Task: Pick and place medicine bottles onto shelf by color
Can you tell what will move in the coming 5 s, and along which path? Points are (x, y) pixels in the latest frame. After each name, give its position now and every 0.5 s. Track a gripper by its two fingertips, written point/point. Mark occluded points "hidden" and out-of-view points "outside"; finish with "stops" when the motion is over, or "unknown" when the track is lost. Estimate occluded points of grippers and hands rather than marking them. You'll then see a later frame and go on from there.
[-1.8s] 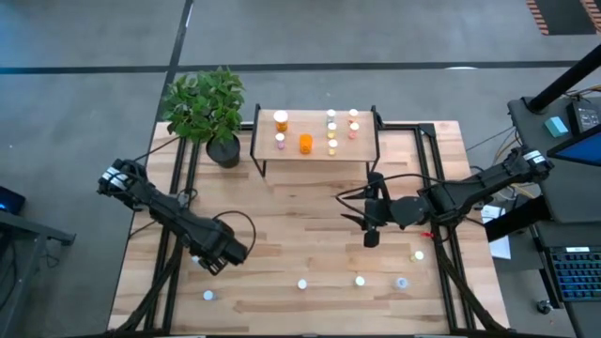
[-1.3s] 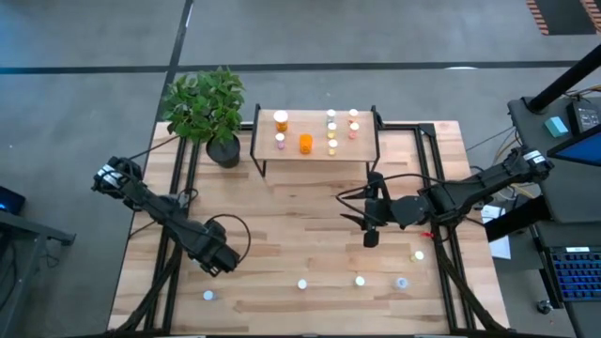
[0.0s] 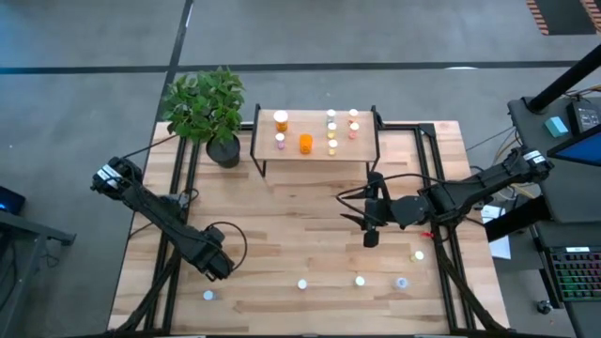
teal bottle with white cap: hidden hidden hidden (279, 218) (282, 217) (283, 216) (283, 217) (299, 193) (333, 169) (355, 152) (357, 150)
robot's left gripper: (193, 255)/(199, 261) (203, 264)/(207, 269) (250, 239)/(253, 245) (272, 214)/(273, 220) (276, 214)/(278, 221) (279, 214)/(281, 221) (280, 212)/(282, 224) (272, 184)/(274, 205) (279, 185)/(281, 206) stops
robot's right gripper: (340, 213)/(342, 200) (340, 213)/(341, 200) (324, 217)/(325, 203) (295, 220)/(296, 204) (283, 223)/(284, 206) (283, 220)/(283, 208) (284, 217)/(284, 211) (302, 195)/(304, 190) (342, 162)/(346, 158) (354, 153)/(359, 151) (353, 151)/(359, 150)

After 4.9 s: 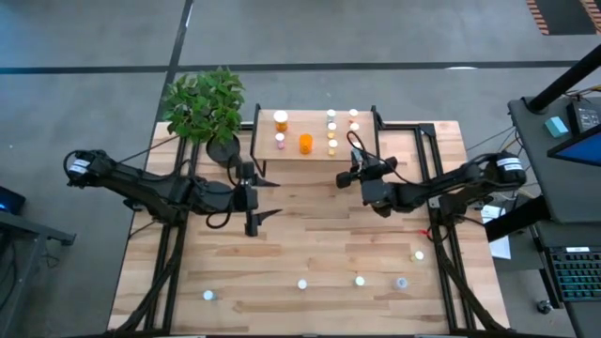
robot's left gripper: (280, 186)/(282, 208) (280, 186)/(281, 207) (280, 186)/(281, 207) (279, 185)/(281, 206) (279, 185)/(281, 206) (280, 185)/(282, 206) (279, 186)/(281, 207) (283, 203)/(280, 225) (291, 253)/(283, 273) (304, 281)/(295, 300) (310, 277)/(303, 296)
robot's right gripper: (353, 151)/(358, 150) (354, 149)/(359, 147) (354, 145)/(360, 144) (352, 146)/(362, 144) (353, 145)/(364, 142) (353, 147)/(364, 142) (368, 150)/(368, 150) (369, 173)/(369, 173) (354, 196)/(354, 196) (350, 205)/(350, 205) (349, 204)/(349, 204)

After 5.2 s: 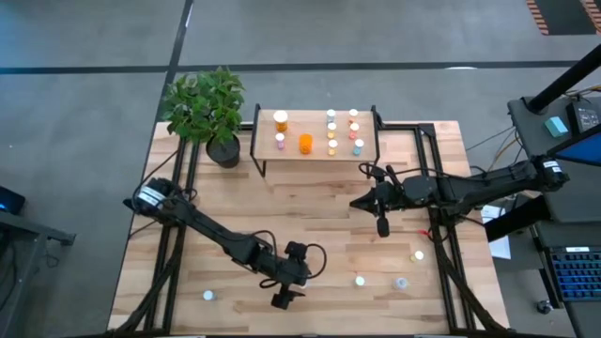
pink bottle with white cap: (302, 284) (302, 284) (302, 284) (302, 283) (302, 234) (305, 134) (305, 112) (303, 112) (301, 103) (303, 111) hidden
robot's left gripper: (310, 276)/(304, 295) (307, 279)/(305, 292) (305, 282)/(303, 290) (306, 280)/(305, 287) (309, 229)/(309, 237) (310, 128)/(312, 136) (306, 105)/(309, 111) (304, 108)/(307, 113) (302, 96)/(305, 102) (305, 107)/(308, 113) (306, 113)/(310, 118)

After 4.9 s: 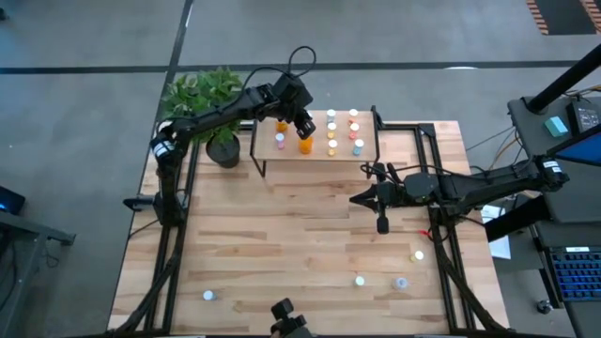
robot's left gripper: (306, 113)/(310, 118) (306, 113)/(310, 118) (306, 114)/(310, 118) (306, 114)/(310, 119) (305, 113)/(311, 120) (306, 109)/(311, 117) (300, 111)/(298, 121) (304, 120)/(302, 129) (304, 123)/(301, 133) (307, 123)/(304, 133) (305, 114)/(302, 124)

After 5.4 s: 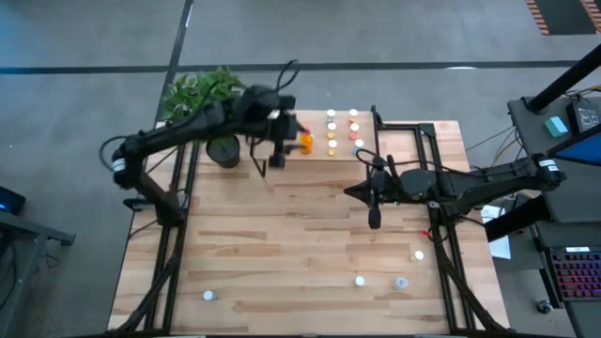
robot's left gripper: (309, 134)/(307, 146) (298, 172)/(297, 185) (283, 169)/(283, 182) (271, 167)/(272, 180) (268, 166)/(269, 179) (268, 164)/(270, 177) (269, 165)/(270, 177) (266, 157)/(268, 170) (256, 155)/(259, 168) stops
robot's right gripper: (343, 191)/(343, 191) (332, 142)/(332, 142) (328, 100)/(328, 100) (336, 100)/(336, 100) (314, 108)/(314, 108) (306, 116)/(303, 114) (303, 85)/(303, 81) (301, 106)/(307, 101) (299, 122)/(307, 116) (299, 116)/(307, 112) (299, 127)/(306, 123)

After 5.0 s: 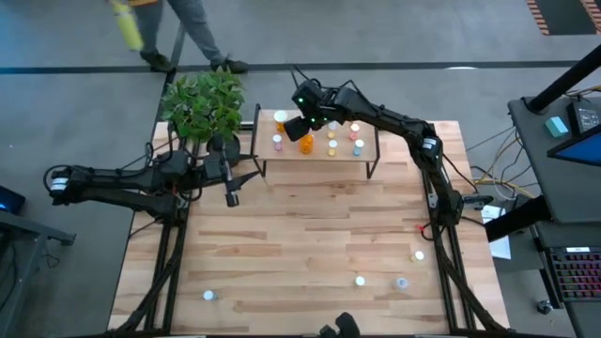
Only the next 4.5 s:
large orange bottle: (306, 144) (307, 144) (308, 145) (308, 146) (308, 146) (308, 146) (308, 146) (308, 147) (309, 148) (320, 151)

